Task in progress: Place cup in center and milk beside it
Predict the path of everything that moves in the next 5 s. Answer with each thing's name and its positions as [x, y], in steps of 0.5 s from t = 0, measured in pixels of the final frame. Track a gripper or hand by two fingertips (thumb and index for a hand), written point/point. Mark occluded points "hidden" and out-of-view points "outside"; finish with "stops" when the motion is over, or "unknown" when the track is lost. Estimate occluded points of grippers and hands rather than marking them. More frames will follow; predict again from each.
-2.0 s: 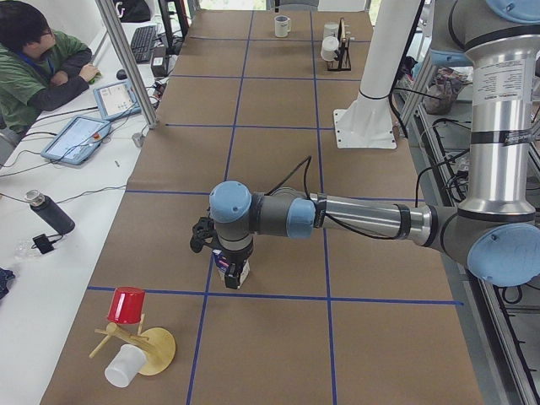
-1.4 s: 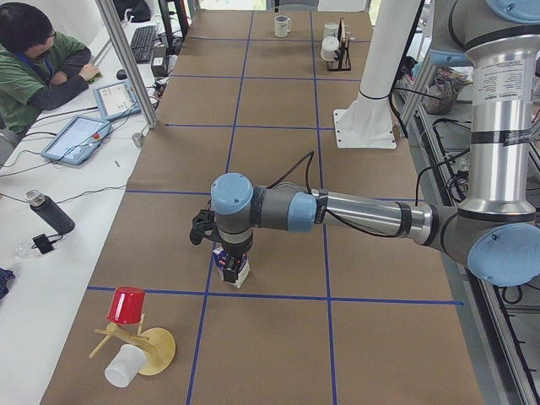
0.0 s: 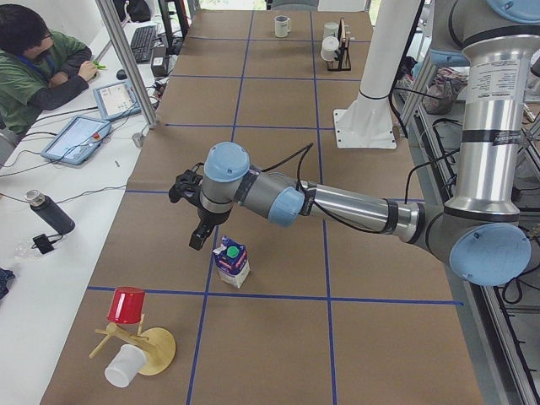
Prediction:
white mug: [282, 27] [282, 27] [282, 27] [279, 27] [272, 26] [265, 25] [261, 39] [258, 61] [255, 83] [260, 96] [267, 108]
human hand on the left: [61, 75]/[66, 81] [61, 75]/[66, 81] [61, 75]/[66, 81] [60, 71]/[66, 75] [59, 63]/[68, 62] [58, 56]/[69, 49] [56, 53]/[68, 44] [53, 53]/[67, 42] [51, 52]/[65, 41] [49, 52]/[59, 41] [47, 52]/[53, 41]
robot's right gripper: [270, 12]/[267, 4] [275, 18]/[273, 11] [281, 25]/[279, 16] [283, 28]/[282, 22] [284, 27]/[283, 27] [274, 26]/[274, 25] [251, 26]/[251, 25] [244, 49]/[244, 49] [253, 82]/[253, 82] [264, 104]/[264, 103] [267, 114]/[267, 114]

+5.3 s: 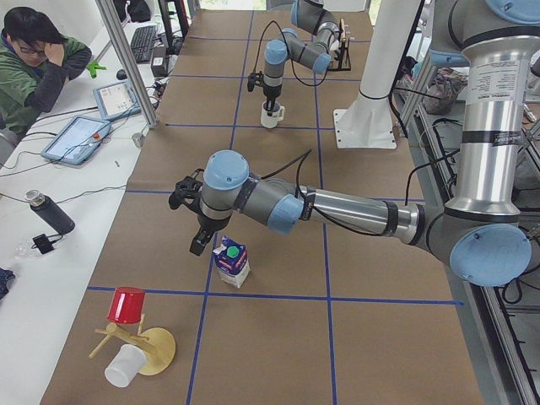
human hand on the left: [46, 52]/[49, 41] [59, 47]/[66, 46] [63, 52]/[71, 53] [61, 61]/[69, 63] [58, 71]/[68, 73] [58, 76]/[67, 78] stops
robot's left gripper: [199, 250]/[216, 225] [199, 251]/[215, 226] [199, 251]/[216, 226] [196, 248]/[214, 223] [197, 245]/[215, 222] [198, 249]/[216, 226] [199, 255]/[217, 231] [206, 256]/[221, 231] [215, 259]/[231, 236] [219, 265]/[235, 243] [222, 262]/[233, 246]
robot's right gripper: [270, 117]/[270, 116] [271, 119]/[272, 117] [264, 118]/[267, 108] [236, 89]/[240, 78] [230, 46]/[228, 37] [251, 15]/[248, 7] [279, 9]/[276, 1] [279, 2]/outside stops

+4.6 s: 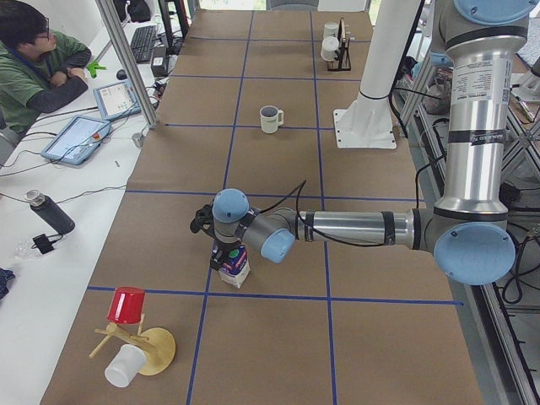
blue and white milk carton: [232, 262] [232, 259] [231, 245] [229, 209] [242, 177] [257, 147] [268, 127] stops
robot's left gripper: [220, 265]/[235, 243] [222, 262]/[233, 246] [221, 247]/[231, 233] [222, 207]/[228, 194] [233, 168]/[236, 158] [250, 131]/[252, 122] [266, 121]/[266, 113] [270, 119]/[271, 111] [270, 122]/[270, 107] [266, 115]/[267, 99] [241, 138]/[250, 122]

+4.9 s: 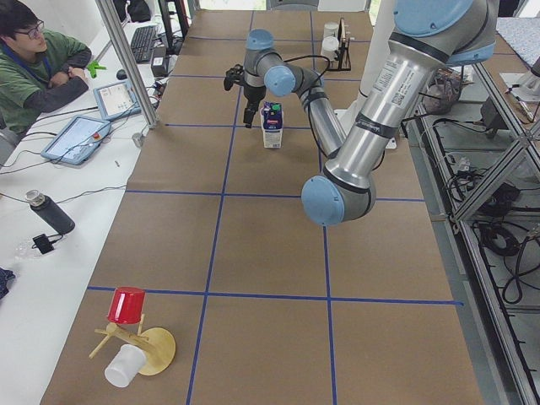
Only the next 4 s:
robot's left gripper: [249, 128]/[255, 113] [211, 185]/[228, 168] [203, 264]/[221, 239] [226, 307]/[239, 275] [236, 311]/[248, 279] stops

